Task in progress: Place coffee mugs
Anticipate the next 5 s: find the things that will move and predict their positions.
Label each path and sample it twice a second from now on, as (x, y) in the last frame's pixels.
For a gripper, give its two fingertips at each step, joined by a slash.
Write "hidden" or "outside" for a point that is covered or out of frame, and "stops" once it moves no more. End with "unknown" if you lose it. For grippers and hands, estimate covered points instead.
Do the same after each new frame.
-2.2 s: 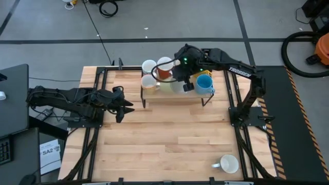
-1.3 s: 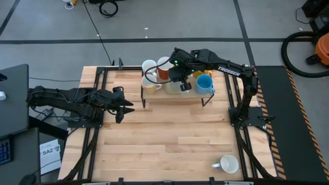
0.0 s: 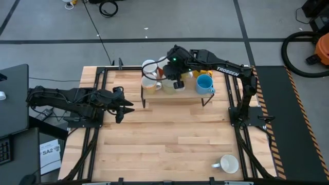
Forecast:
robot's left gripper: (133, 105)/(134, 110) (133, 105)/(134, 110) (134, 103)/(136, 108) (141, 90)/(143, 95) (143, 87)/(146, 92) (140, 82)/(144, 87) stops
robot's right gripper: (167, 76)/(166, 72) (164, 73)/(163, 68) (163, 76)/(162, 71) (157, 72)/(157, 67) (156, 75)/(156, 69) (158, 76)/(158, 71) (166, 77)/(166, 72) (175, 79)/(174, 74) (180, 80)/(179, 75) (180, 84)/(179, 80) (174, 82)/(173, 77)

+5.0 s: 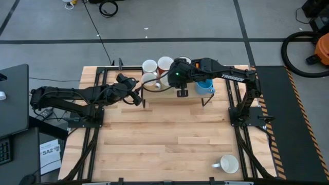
robot's left gripper: (139, 81)/(143, 86) (140, 84)/(143, 89) (141, 97)/(144, 102) (142, 108)/(143, 114) stops
robot's right gripper: (174, 82)/(173, 77) (172, 88)/(171, 83) (174, 108)/(173, 103) (192, 129)/(191, 124) (206, 149)/(205, 144) (218, 159)/(219, 154) (229, 161)/(232, 156) (232, 157)/(235, 152) (232, 158)/(234, 154) (231, 158)/(233, 154) (229, 158)/(231, 153)

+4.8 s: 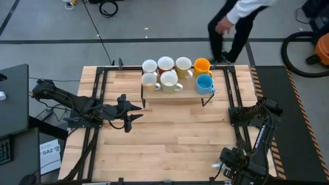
light blue-gray mug: (228, 163) (228, 162) (228, 161) (228, 161) (226, 161) (215, 157) (193, 145) (183, 133) stops
robot's right gripper: (229, 160)/(231, 155) (229, 159)/(231, 155) (228, 155)/(230, 150) (229, 154)/(231, 150) (229, 154)/(230, 150) (216, 149)/(216, 148) (182, 137)/(182, 137) (178, 125)/(178, 125) (178, 125)/(177, 124) stops

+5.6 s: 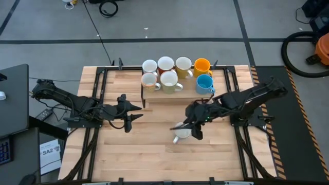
robot's right gripper: (183, 128)/(183, 124) (196, 128)/(198, 126) (192, 131)/(194, 129) (189, 128)/(192, 126) (188, 129)/(189, 128) (186, 124)/(186, 124) (183, 120)/(183, 120) (183, 121)/(182, 118) (179, 119)/(178, 115) (191, 131)/(192, 127) (197, 136)/(200, 133)

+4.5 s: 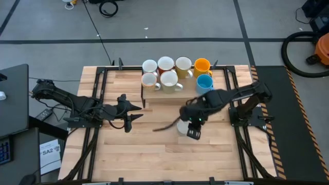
light blue-gray mug: (185, 127) (185, 127) (185, 127) (185, 127) (185, 127) (185, 127) (185, 127) (185, 126) (185, 125) (185, 124) (184, 118)
robot's right gripper: (191, 131)/(192, 127) (197, 136)/(200, 133) (194, 137)/(196, 134) (192, 135)/(194, 132) (191, 134)/(194, 131) (190, 136)/(193, 132) (190, 135)/(192, 132) (190, 133)/(193, 130) (191, 132)/(192, 131) (191, 132)/(192, 131) (194, 124)/(196, 123)

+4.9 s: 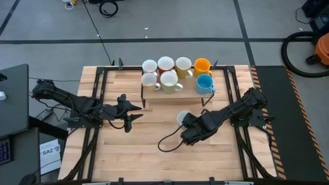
light blue-gray mug: (185, 120) (181, 109) (189, 90) (192, 77) (188, 76) (186, 79) (186, 81) (185, 82) stops
robot's right gripper: (193, 128)/(195, 126) (190, 115)/(191, 114) (197, 98)/(198, 97) (202, 80)/(203, 79) (195, 80)/(196, 79) (195, 85)/(196, 84) (193, 88)/(195, 87) (193, 89)/(194, 88) stops

